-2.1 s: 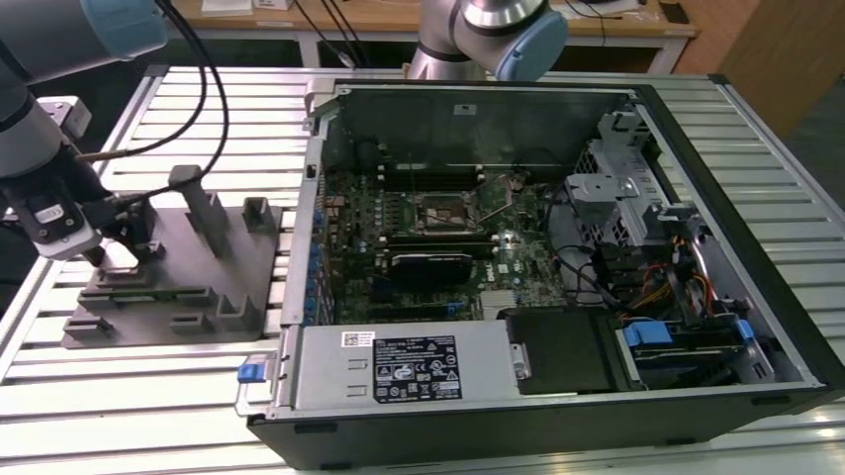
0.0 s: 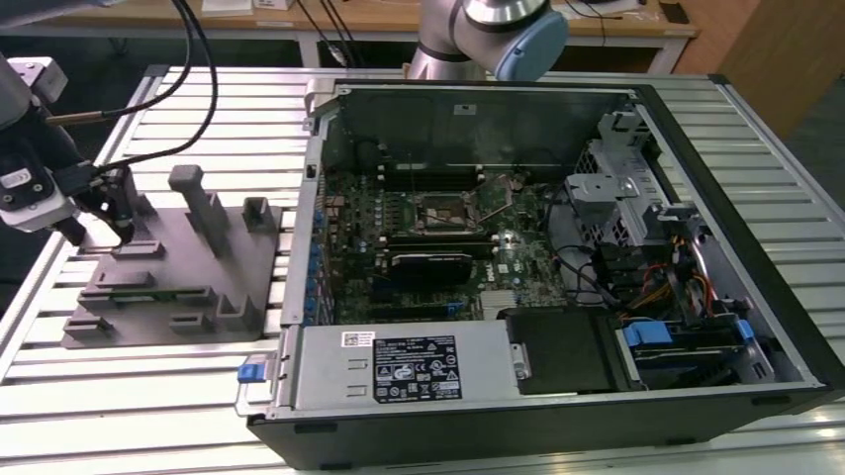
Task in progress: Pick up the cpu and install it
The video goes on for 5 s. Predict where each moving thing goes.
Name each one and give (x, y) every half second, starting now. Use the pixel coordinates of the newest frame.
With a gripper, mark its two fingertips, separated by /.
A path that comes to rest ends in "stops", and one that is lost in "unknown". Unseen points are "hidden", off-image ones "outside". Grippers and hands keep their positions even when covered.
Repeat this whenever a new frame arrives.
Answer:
silver square CPU: (99, 234) (93, 228) (88, 222) (83, 217) (78, 211) (73, 205) (67, 198) (60, 191) (53, 183) (46, 175) (39, 166)
gripper: (143, 256)/(105, 260) (139, 251)/(100, 254) (135, 246)/(95, 249) (131, 241)/(91, 245) (127, 236)/(86, 240) (122, 231)/(81, 234) (118, 225)/(75, 229) (113, 219)/(70, 223) (108, 213)/(64, 217) (102, 205)/(56, 209) (94, 196)/(48, 200)

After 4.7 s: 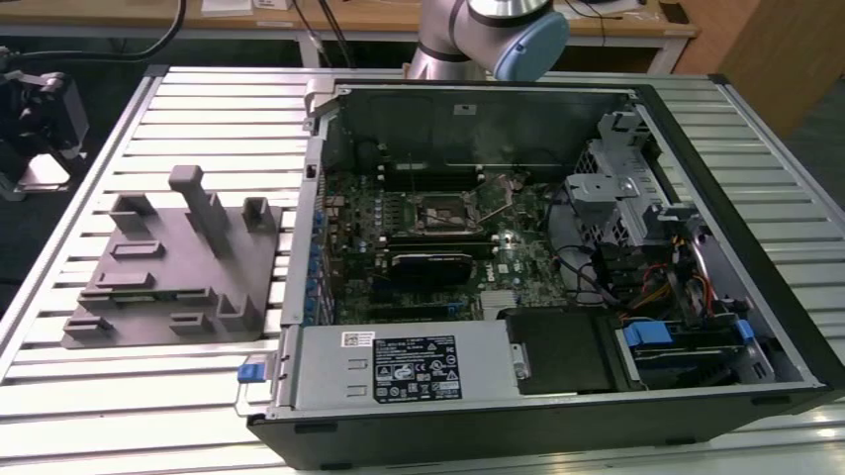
silver square CPU: (44, 172) (36, 162) (29, 153) (22, 144) (15, 134) (14, 131) (18, 131) (22, 131) (25, 131) (31, 131) (40, 131)
gripper: (99, 202)/(53, 206) (91, 193)/(44, 197) (84, 184)/(36, 188) (77, 176)/(28, 179) (71, 168)/(21, 172) (71, 167)/(20, 171) (71, 167)/(21, 171) (77, 167)/(26, 171) (84, 166)/(34, 170) (91, 166)/(41, 170) (98, 166)/(48, 170)

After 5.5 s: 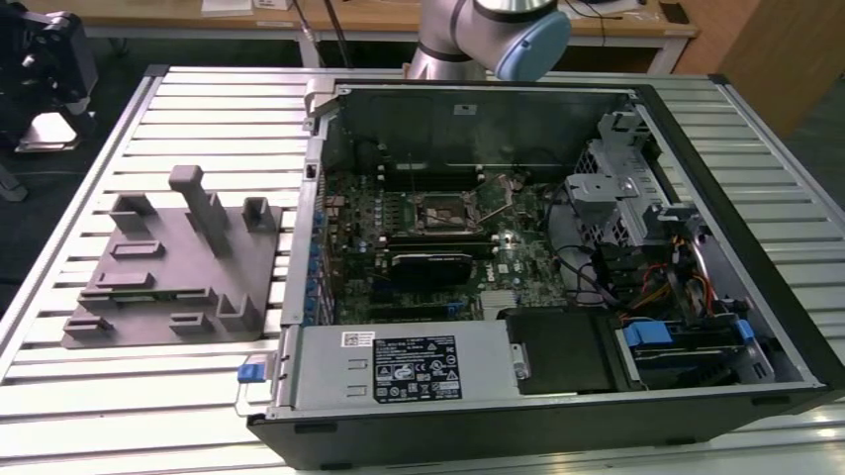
silver square CPU: (49, 131) (57, 131) (67, 131) (77, 131) (87, 130) (98, 130) (109, 130) (120, 129) (131, 129) (142, 129) (153, 128)
gripper: (106, 166)/(56, 169) (113, 165)/(64, 169) (121, 165)/(72, 169) (130, 165)/(81, 168) (140, 164)/(91, 168) (150, 164)/(101, 167) (160, 163)/(111, 167) (169, 163)/(121, 166) (179, 162)/(131, 166) (189, 161)/(141, 165) (200, 161)/(152, 165)

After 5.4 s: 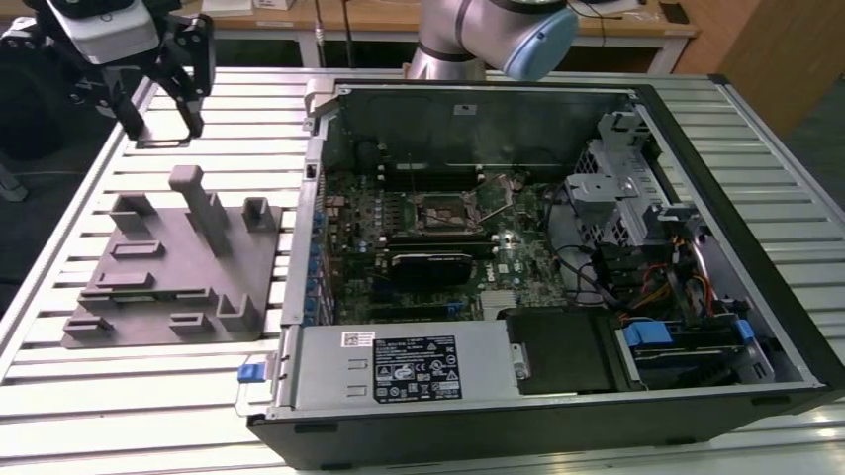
silver square CPU: (162, 128) (175, 128) (188, 127) (202, 127) (217, 126) (232, 126) (247, 125) (262, 124) (279, 124) (290, 123) (302, 122)
gripper: (208, 160)/(161, 164) (219, 160)/(171, 163) (231, 159)/(183, 163) (243, 158)/(197, 162) (257, 157)/(210, 161) (271, 156)/(225, 160) (285, 155)/(239, 159) (297, 154)/(252, 158) (309, 153)/(264, 157) (321, 152)/(276, 156) (333, 151)/(289, 155)

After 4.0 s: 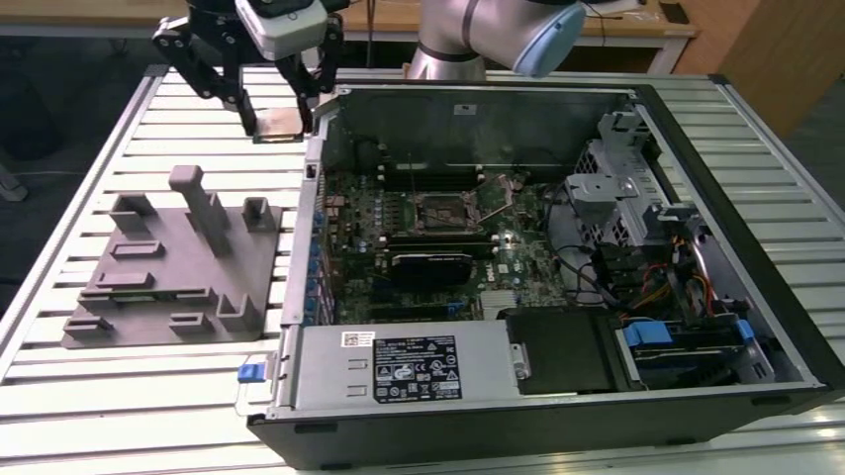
silver square CPU: (279, 124) (290, 123) (302, 122) (314, 121) (327, 120) (339, 120) (355, 119) (368, 118) (380, 117) (390, 119) (399, 123)
gripper: (309, 153)/(264, 157) (321, 152)/(276, 156) (333, 151)/(289, 155) (345, 150)/(300, 153) (357, 149)/(312, 152) (367, 147)/(323, 151) (379, 146)/(335, 149) (391, 145)/(347, 148) (403, 144)/(359, 147) (413, 145)/(370, 148) (422, 148)/(380, 151)

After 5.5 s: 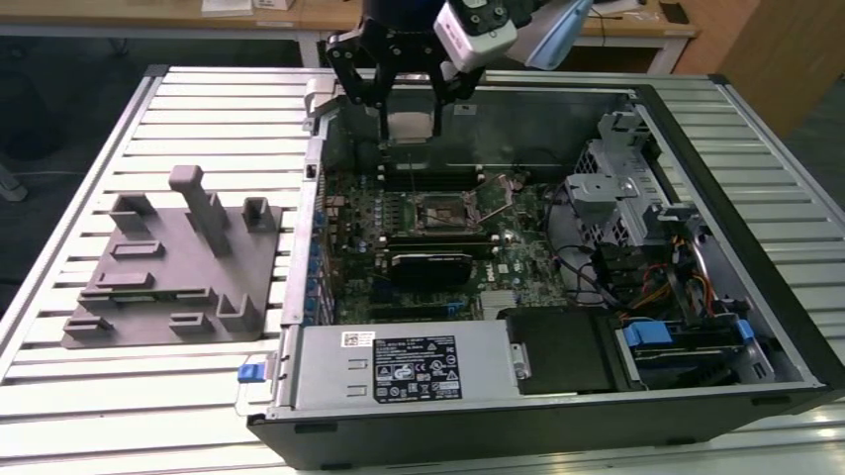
silver square CPU: (409, 127) (420, 132) (429, 138) (438, 142) (443, 148) (448, 154) (451, 160) (455, 164) (456, 169) (456, 173) (455, 176)
gripper: (431, 152)/(389, 155) (439, 155)/(398, 159) (447, 159)/(407, 162) (454, 163)/(415, 167) (460, 168)/(421, 171) (464, 173)/(426, 176) (467, 178)/(430, 181) (470, 182)/(433, 186) (472, 187)/(435, 190) stops

